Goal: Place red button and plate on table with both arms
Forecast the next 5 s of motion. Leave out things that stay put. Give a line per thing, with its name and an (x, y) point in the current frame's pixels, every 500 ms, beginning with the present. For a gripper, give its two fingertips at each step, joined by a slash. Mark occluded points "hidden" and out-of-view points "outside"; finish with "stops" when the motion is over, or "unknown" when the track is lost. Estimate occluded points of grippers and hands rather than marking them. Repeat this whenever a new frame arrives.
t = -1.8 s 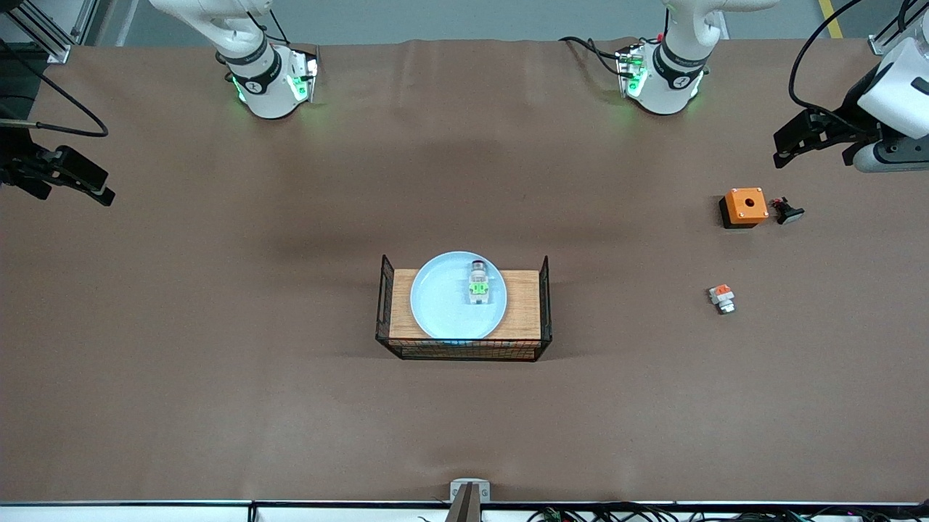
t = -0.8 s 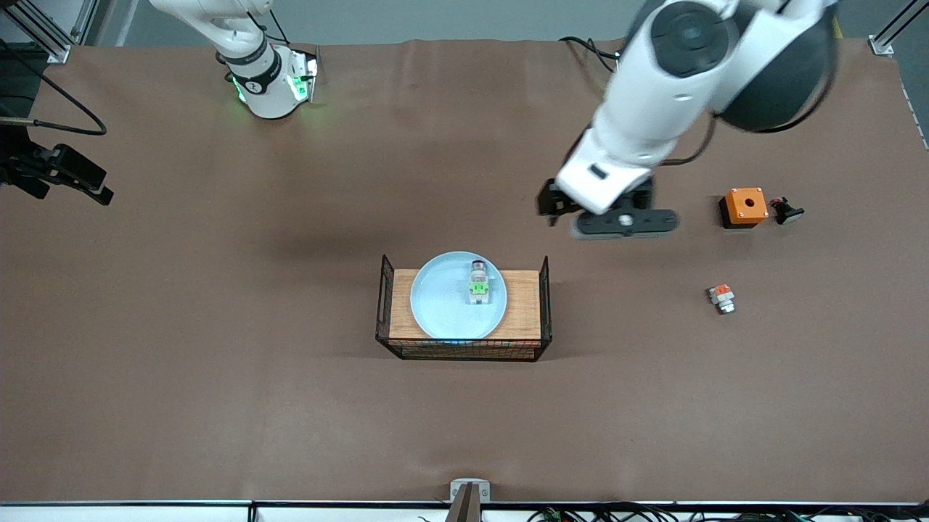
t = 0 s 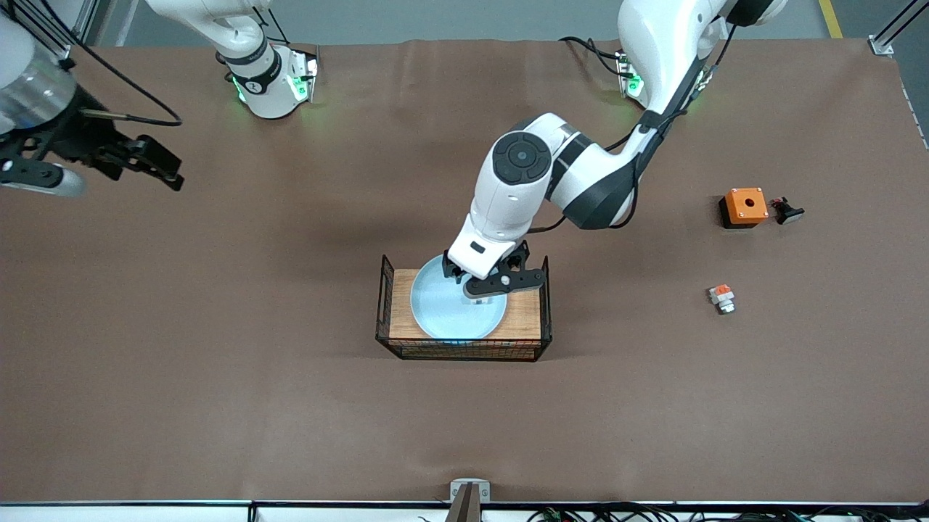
push button with white-green body: (478, 283) (478, 283) (478, 283) hidden (591, 273) (681, 292) (728, 303) (757, 303) (768, 304) (759, 304) (759, 304)
robot's left gripper: (457, 279)/(497, 273) (459, 286)/(495, 282) (463, 285)/(484, 283) (474, 278)/(494, 276) (578, 270)/(601, 265) (665, 289)/(687, 285) (717, 306)/(736, 303) (748, 298)/(766, 296) (756, 306)/(773, 305) (749, 307)/(768, 307) (758, 313)/(800, 314)
robot's right gripper: (122, 176)/(178, 186) (206, 155)/(255, 177) (272, 168)/(315, 196) (306, 171)/(346, 201) (322, 170)/(361, 199) (383, 183)/(410, 219) (432, 205)/(446, 243) (443, 227)/(453, 263) (446, 242)/(453, 269) (447, 247)/(453, 269) (451, 256)/(454, 268)

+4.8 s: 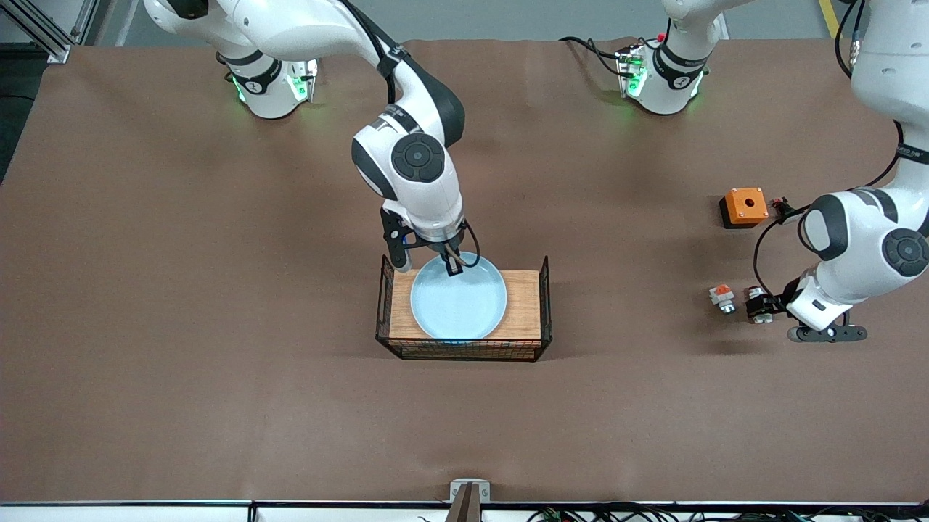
light blue plate: (459, 296) (463, 296) (467, 296) (470, 290) (463, 260) (411, 216) (298, 217) (225, 249) (211, 274) (211, 284) (216, 292)
robot's left gripper: (751, 314)/(785, 313) (783, 299)/(831, 297) (821, 256)/(882, 252) (837, 205)/(903, 201) (795, 169)/(861, 167) (794, 168)/(859, 165) (792, 168)/(856, 165) (792, 168)/(856, 165) (790, 168)/(855, 165) (786, 167)/(850, 165) (783, 167)/(847, 165)
robot's right gripper: (450, 253)/(455, 268) (453, 259)/(455, 263) (456, 261)/(456, 262) (456, 254)/(457, 255) (450, 214)/(450, 216) (385, 167)/(386, 168) (243, 190)/(245, 191) (158, 244)/(160, 245) (161, 270)/(162, 270) (166, 283)/(167, 283) (172, 293)/(173, 293)

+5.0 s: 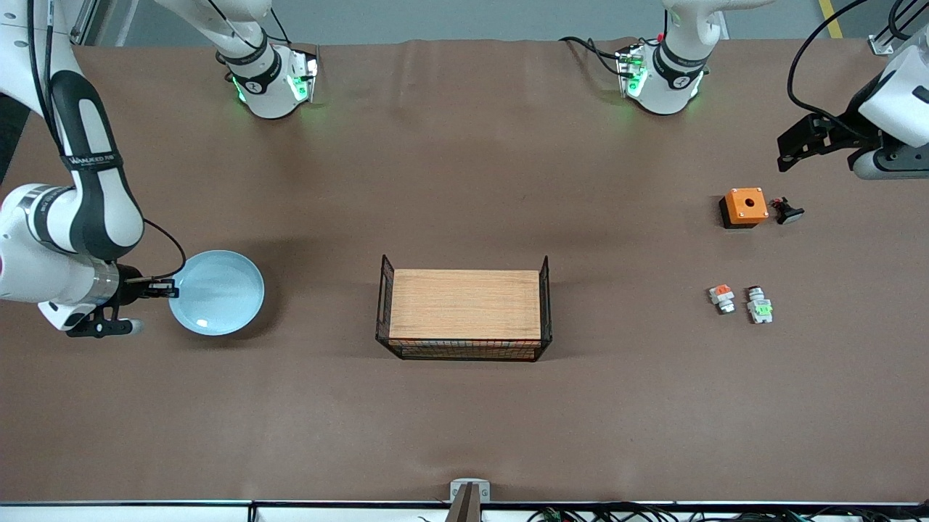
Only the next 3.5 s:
robot's right gripper: (173, 293)/(174, 293) (184, 297)/(185, 297) (188, 301)/(190, 300) (181, 303)/(200, 303) (151, 300)/(190, 300) (140, 269)/(185, 272) (90, 214)/(145, 216) (58, 189)/(117, 192)

